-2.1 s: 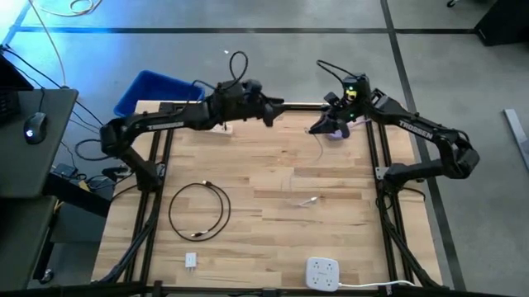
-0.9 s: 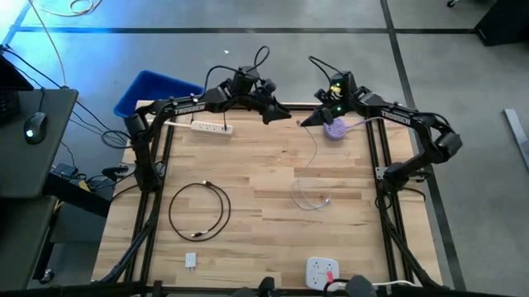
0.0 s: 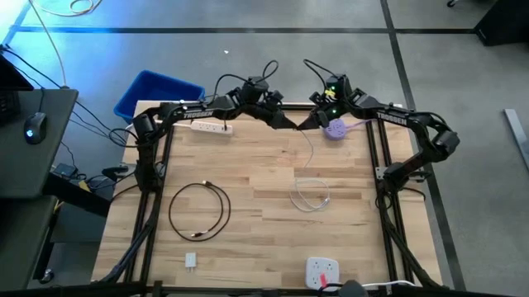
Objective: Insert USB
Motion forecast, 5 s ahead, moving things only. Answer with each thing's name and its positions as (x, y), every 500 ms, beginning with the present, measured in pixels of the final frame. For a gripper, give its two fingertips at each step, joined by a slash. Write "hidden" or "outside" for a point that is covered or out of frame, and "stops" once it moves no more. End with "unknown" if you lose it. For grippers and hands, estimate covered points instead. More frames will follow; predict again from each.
white USB cable: (309, 183) (309, 181) (309, 176) (313, 152) (329, 142) stops
robot's left gripper: (294, 125)/(296, 126) (296, 127)/(297, 127) (295, 116)/(295, 116) (294, 97)/(294, 97) (294, 93)/(294, 93) (295, 95)/(295, 95) (295, 96)/(295, 96) (295, 99)/(295, 99) (294, 102)/(294, 102) stops
robot's right gripper: (297, 129)/(297, 129) (296, 129)/(296, 129) (294, 120)/(293, 117) (295, 110)/(295, 102) (300, 98)/(300, 91) (296, 101)/(296, 94) (295, 99)/(295, 98) stops

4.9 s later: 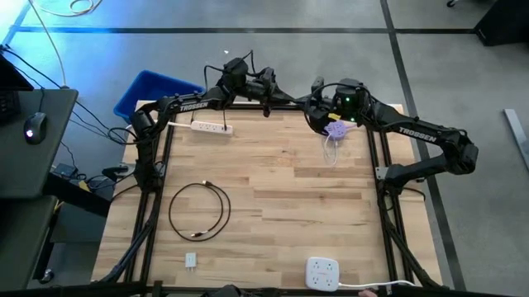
white USB cable: (329, 144) (329, 147) (357, 156) stops
robot's left gripper: (294, 104)/(294, 104) (289, 102)/(289, 100) (286, 101)/(286, 100) (284, 105)/(284, 104) stops
robot's right gripper: (294, 103)/(293, 101) (303, 103)/(303, 103) (328, 116)/(328, 116) (336, 127)/(336, 127) (335, 130)/(335, 130) (336, 129)/(336, 129) (333, 130)/(333, 130) (333, 128)/(333, 128) (335, 130)/(335, 130) (335, 131)/(335, 131) (331, 135)/(331, 135)

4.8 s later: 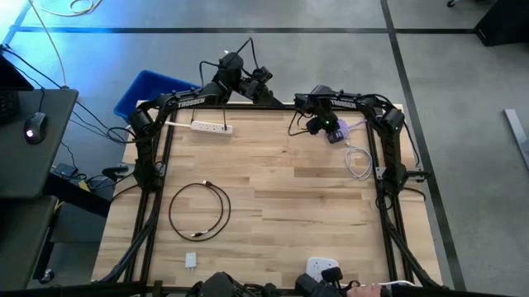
robot's left gripper: (283, 107)/(282, 106) (283, 107)/(282, 106) (283, 107)/(282, 106) (283, 107)/(282, 107) (281, 113)/(279, 113) (239, 165)/(239, 165) (205, 228)/(208, 229) (178, 266)/(192, 268) (185, 262)/(200, 264) (191, 257)/(198, 258) (246, 241)/(251, 242)
robot's right gripper: (333, 132)/(333, 132) (333, 134)/(333, 134) (329, 135)/(329, 132) (316, 124)/(316, 114) (310, 115)/(313, 107) (325, 145)/(326, 139) (313, 164)/(314, 157) (310, 168)/(311, 161) (310, 171)/(311, 165) (311, 176)/(311, 169) (315, 199)/(310, 191)

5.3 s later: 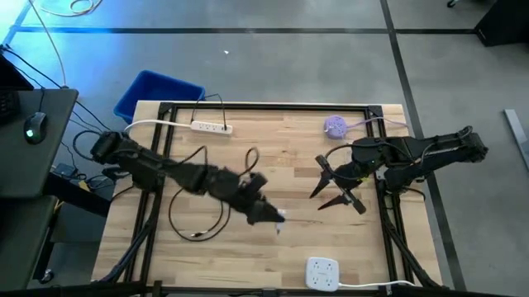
white USB charger: (280, 219) (290, 218) (298, 216) (301, 212) (314, 211) (330, 231) hidden hidden hidden hidden hidden
robot's left gripper: (283, 218)/(284, 221) (300, 214)/(300, 218) (303, 211)/(303, 214) (303, 209)/(303, 212) (293, 211)/(294, 218) (241, 207)/(246, 219) (217, 203)/(219, 217) (212, 205)/(214, 221) stops
robot's right gripper: (317, 209)/(310, 200) (304, 212)/(293, 195) (305, 222)/(291, 207) (299, 217)/(295, 212) (319, 208)/(316, 204) (335, 249)/(336, 245) (332, 275)/(334, 271) (332, 267)/(334, 262) stops

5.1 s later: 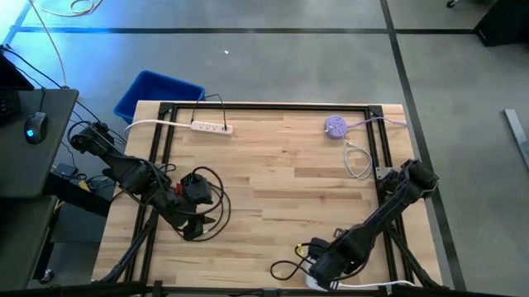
robot's left gripper: (213, 204)/(215, 219) (213, 204)/(215, 220) (213, 204)/(215, 220) (213, 204)/(215, 220) (213, 204)/(215, 220) (213, 204)/(215, 219) (213, 204)/(215, 219) (213, 203)/(215, 219) (213, 199)/(216, 215) (196, 192)/(203, 205) (198, 183)/(199, 188)
robot's right gripper: (330, 267)/(331, 262) (320, 265)/(322, 260) (322, 267)/(324, 263) (321, 267)/(322, 263) (320, 266)/(322, 262) (322, 263)/(324, 259) (323, 264)/(325, 260) (319, 267)/(324, 258) (317, 272)/(324, 255) (291, 240)/(302, 226) (277, 219)/(288, 204)

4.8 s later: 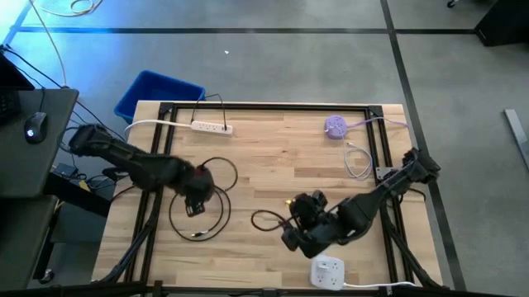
black coiled USB cable: (200, 211) (201, 211) (203, 211) (211, 217) (230, 233) (250, 250) (254, 253) stops
robot's left gripper: (195, 189)/(198, 198) (206, 181)/(206, 183) (210, 184)/(209, 186) (220, 179)/(220, 179) (221, 203)/(221, 203) (222, 215)/(222, 215) (242, 217)/(240, 219) (253, 222)/(250, 229) (258, 225)/(255, 232) (260, 222)/(258, 229) (261, 227)/(260, 229)
robot's right gripper: (280, 222)/(291, 208) (278, 219)/(288, 203) (278, 219)/(289, 204) (275, 214)/(287, 201) (270, 217)/(275, 197) (251, 206)/(248, 186) (270, 235)/(268, 215) (266, 236)/(274, 222) (267, 237)/(274, 226) stops

